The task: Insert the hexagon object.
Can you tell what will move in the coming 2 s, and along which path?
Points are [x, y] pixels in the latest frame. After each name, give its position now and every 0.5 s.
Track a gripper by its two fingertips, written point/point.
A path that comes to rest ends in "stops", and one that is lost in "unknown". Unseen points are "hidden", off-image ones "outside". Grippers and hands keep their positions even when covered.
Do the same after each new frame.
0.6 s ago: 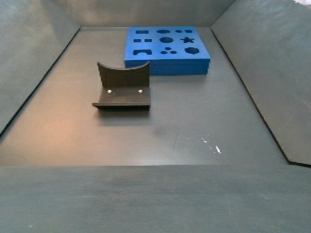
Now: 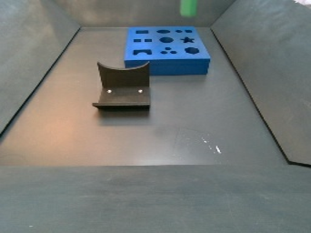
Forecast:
green hexagonal peg: [189, 2] [202, 16] [196, 32] [195, 38] [194, 45]
robot gripper: outside [194, 15]/[212, 16] [189, 28]/[207, 28] [188, 36]/[205, 36] [187, 44]/[204, 44]

